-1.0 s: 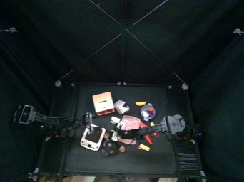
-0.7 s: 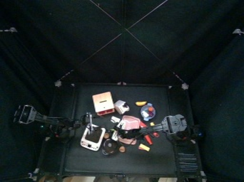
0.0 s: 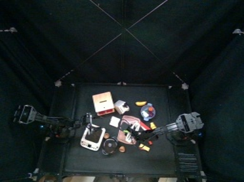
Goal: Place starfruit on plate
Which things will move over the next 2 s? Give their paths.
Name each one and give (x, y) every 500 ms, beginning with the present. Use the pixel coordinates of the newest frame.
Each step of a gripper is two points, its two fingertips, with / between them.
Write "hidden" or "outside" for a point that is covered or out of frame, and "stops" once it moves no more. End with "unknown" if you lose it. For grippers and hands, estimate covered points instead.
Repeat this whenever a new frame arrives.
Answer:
right gripper: (126, 134)/(130, 128) (128, 135)/(132, 128) (128, 134)/(132, 128) (126, 135)/(132, 125) (129, 132)/(137, 119)

